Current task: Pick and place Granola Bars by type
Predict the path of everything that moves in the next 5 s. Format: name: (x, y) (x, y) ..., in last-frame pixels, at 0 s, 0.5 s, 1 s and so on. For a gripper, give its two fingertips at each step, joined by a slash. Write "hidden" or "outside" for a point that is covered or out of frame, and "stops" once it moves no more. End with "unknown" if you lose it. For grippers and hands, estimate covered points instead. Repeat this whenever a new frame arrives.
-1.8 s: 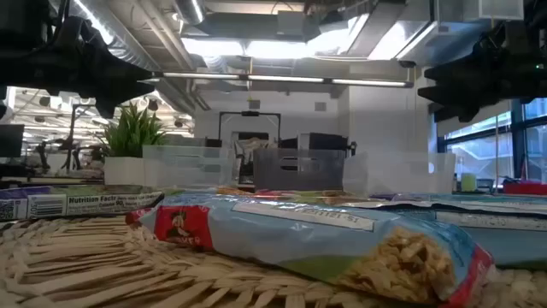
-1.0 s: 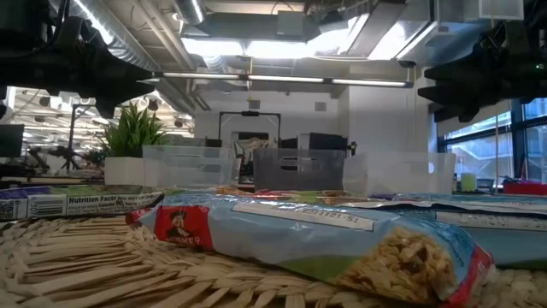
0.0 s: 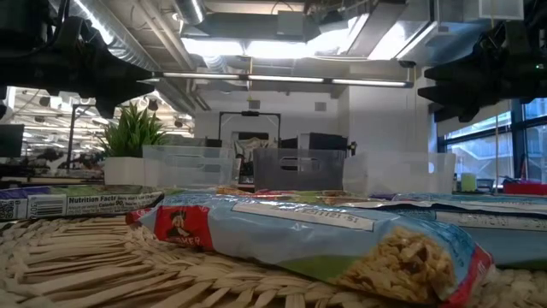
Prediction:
silver granola bar: hidden hidden hidden hidden hidden hidden hidden hidden hidden (427, 156) (398, 108)
blue Quaker granola bar: (312, 244) (312, 244) (312, 244) (312, 244) (312, 244) (312, 244) (312, 244) (310, 244) (302, 245) (280, 246) (275, 246)
blue Quaker granola bar: (479, 233) (479, 233) (479, 233) (479, 233) (479, 233) (479, 233) (479, 233) (478, 233) (473, 234) (460, 237) (457, 238)
woven straw placemat: (256, 261) (256, 261) (256, 261) (256, 261) (256, 261) (256, 261) (256, 261) (255, 261) (250, 261) (240, 261) (238, 261)
robot's right gripper: (423, 77)/(417, 94) (423, 76)/(417, 94) (425, 56)/(417, 77) (418, 41)/(413, 58) (412, 101)/(404, 115) (411, 161)/(412, 167) (413, 179)/(414, 184) (414, 207)/(415, 206) (412, 216)/(414, 214) (422, 181)/(422, 183) (376, 99)/(379, 103)

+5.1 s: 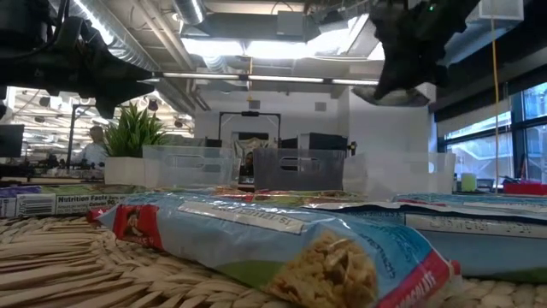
silver granola bar: (391, 96) (394, 136) (393, 168) (385, 179) (379, 184) (373, 188) stops
green and pink granola bar: (316, 195) (316, 195) (316, 195) (316, 195) (316, 195) (316, 195) (316, 195) (316, 195) (318, 196) (323, 187) (318, 179)
blue Quaker granola bar: (457, 238) (457, 238) (457, 238) (457, 238) (457, 238) (457, 238) (457, 238) (457, 238) (447, 236) (443, 235) (443, 234)
robot's right gripper: (377, 102)/(381, 105) (382, 142)/(387, 143) (382, 173)/(387, 173) (377, 173)/(385, 174) (331, 116)/(336, 118) (310, 66)/(309, 79) (297, 112)/(298, 124) (307, 203)/(308, 202) (309, 213)/(312, 210) (314, 203)/(315, 202) (279, 114)/(282, 115)

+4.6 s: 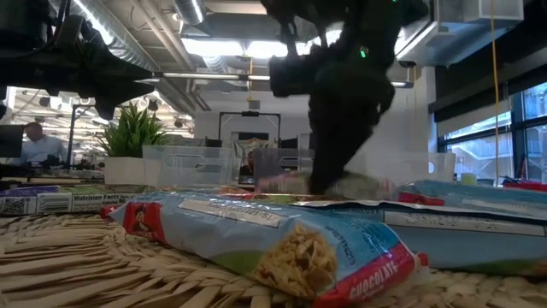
green and pink granola bar: (325, 185) (317, 178) (308, 171) (300, 164) hidden hidden hidden hidden hidden hidden hidden
robot's left gripper: (154, 88)/(152, 76) (154, 88)/(152, 76) (154, 88)/(152, 76) (154, 88)/(152, 76) (154, 88)/(152, 76) (154, 88)/(151, 76) (154, 89)/(151, 75) (155, 92)/(150, 67) (160, 23)/outside (223, 11)/outside (229, 92)/(231, 77)
robot's right gripper: (315, 190)/(316, 189) (284, 107)/(288, 108) (286, 144)/(293, 144) (282, 167)/(289, 168) (281, 172)/(292, 173) (293, 96)/(303, 101) (341, 82)/(351, 88) (367, 84)/(376, 90) (380, 65)/(387, 75) (386, 62)/(390, 73) (398, 74)/(400, 83)

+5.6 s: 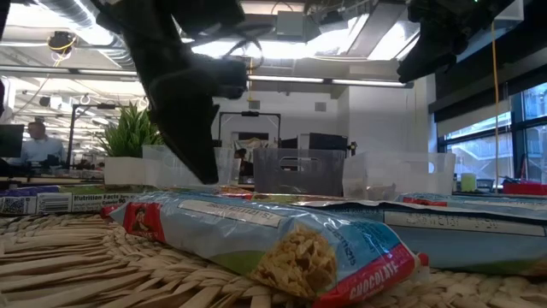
white and orange granola bar: (205, 192) (206, 184) (207, 175) (208, 167) (210, 121) (204, 136) (197, 165) (193, 184) stops
robot's left gripper: (210, 183)/(215, 183) (202, 204)/(206, 207) (202, 204)/(204, 206) (208, 175)/(209, 174) (213, 115)/(219, 113) (197, 159)/(203, 158) (195, 165)/(201, 165) (192, 163)/(205, 163) (201, 103)/(212, 96) (71, 97)/(91, 92) outside

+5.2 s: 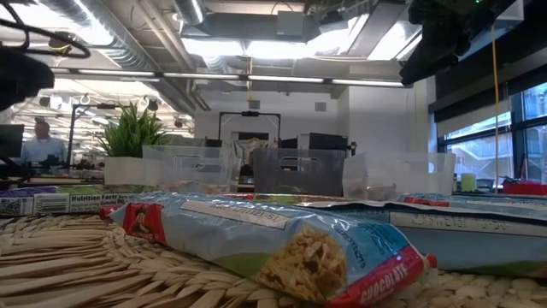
white and orange granola bar: hidden hidden hidden hidden hidden (67, 115) (176, 104) (195, 133) (194, 165) (193, 170) (195, 179)
robot's left gripper: outside outside outside outside outside (110, 119)/(124, 110) (190, 103)/(200, 98) (208, 128)/(217, 126) (204, 158)/(213, 157) (204, 162)/(213, 162) (200, 162)/(216, 160)

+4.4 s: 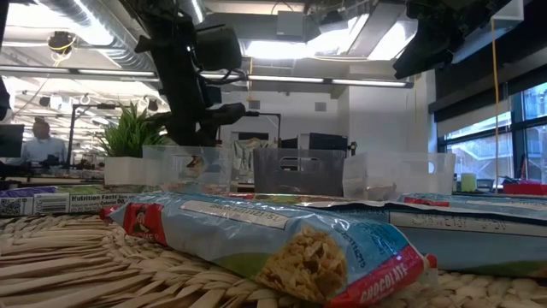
white and orange granola bar: (193, 169) (195, 177) (197, 186) stops
green and purple granola bar: (72, 200) (72, 200) (72, 200) (72, 200) (72, 200) (72, 200) (72, 200) (72, 200) (70, 200) (73, 200) (141, 136)
blue Quaker granola bar: (270, 245) (270, 245) (270, 245) (270, 245) (270, 245) (270, 245) (270, 245) (270, 245) (274, 245) (287, 246) (294, 247)
blue Quaker granola bar: (448, 236) (448, 236) (448, 236) (448, 236) (448, 236) (448, 236) (448, 236) (448, 236) (451, 236) (460, 237) (464, 237)
woven straw placemat: (239, 260) (239, 260) (239, 260) (239, 260) (239, 260) (239, 260) (239, 260) (239, 260) (242, 260) (251, 261) (255, 261)
robot's left gripper: (203, 161)/(212, 161) (201, 162)/(215, 161) (236, 98)/(249, 90) (209, 59)/(212, 37) (135, 115)/(143, 102) (94, 189)/(109, 190) (97, 192)/(111, 194) (92, 195)/(110, 196) (98, 208)/(117, 208) (102, 213)/(118, 213) (103, 195)/(108, 195)
robot's right gripper: (395, 70)/(396, 79) (395, 70)/(396, 79) (395, 70)/(396, 79) (395, 70)/(396, 79) (392, 74)/(394, 82) (389, 86)/(391, 93) stops

